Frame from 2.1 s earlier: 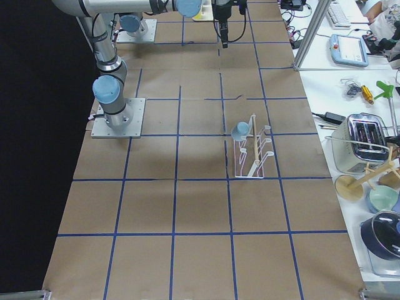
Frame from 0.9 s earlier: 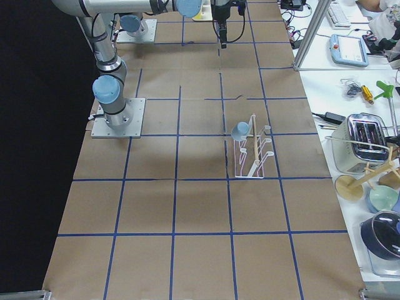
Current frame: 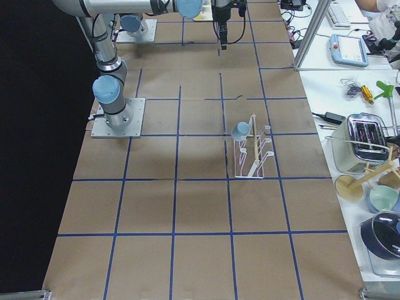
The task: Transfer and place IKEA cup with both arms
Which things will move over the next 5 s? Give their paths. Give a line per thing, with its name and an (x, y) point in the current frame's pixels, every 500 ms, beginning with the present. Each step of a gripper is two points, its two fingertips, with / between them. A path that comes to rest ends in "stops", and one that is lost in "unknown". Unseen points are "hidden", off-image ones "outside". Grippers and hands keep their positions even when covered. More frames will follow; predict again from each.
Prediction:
robot's right gripper: (224, 37)/(224, 50) (227, 46)/(227, 59) (230, 64)/(233, 78) (234, 94)/(239, 110) (231, 102)/(236, 119) (242, 112)/(246, 127) (243, 114)/(246, 130) (243, 115)/(246, 131) (242, 116)/(245, 132) (241, 118)/(244, 134) (238, 119)/(241, 135)

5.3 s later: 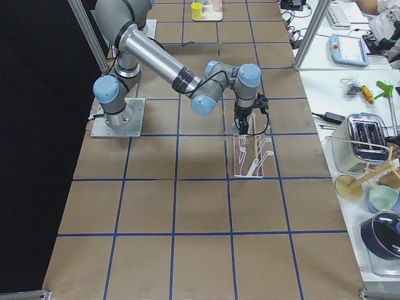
light blue cup: (240, 127) (240, 127) (240, 128) (241, 128) (239, 121) (235, 107) (231, 93) hidden hidden hidden hidden
robot's right gripper: (238, 119)/(241, 134) (239, 119)/(242, 134) (238, 121)/(241, 136) (239, 122)/(241, 134) (241, 120)/(243, 132) (239, 110)/(241, 122) (232, 87)/(234, 100) (218, 50)/(221, 64) (210, 18)/(211, 33) outside/(204, 14) outside/(197, 4)

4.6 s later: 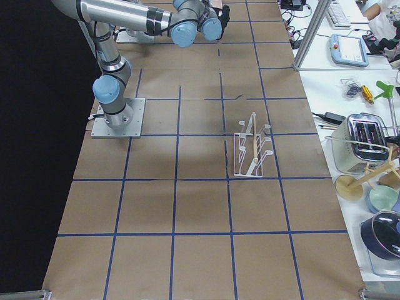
robot's left gripper: outside outside outside outside outside outside outside outside outside outside (209, 1)/(209, 1)
robot's right gripper: outside/(203, 11) outside/(197, 4) outside/(196, 5) outside/(196, 5) outside/(196, 5) outside/(196, 5) outside/(196, 5) outside/(196, 7) outside/(198, 9) (205, 1)/(202, 20) (209, 12)/(208, 31)

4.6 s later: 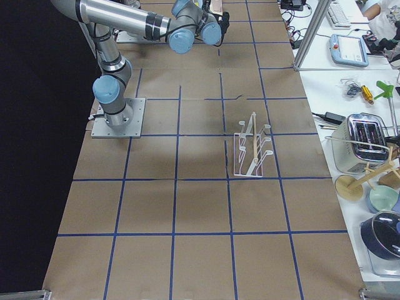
robot's left gripper: outside (209, 2)/(209, 2) (212, 7)/(212, 7) (214, 9)/(214, 9) (214, 10)/(214, 11) (213, 10)/(213, 10) (213, 11)/(213, 11) (214, 5)/(214, 11) outside/(216, 0) outside outside
robot's right gripper: (205, 2)/(202, 21) (209, 15)/(209, 34) (212, 30)/(214, 43) (218, 36)/(217, 49) stops

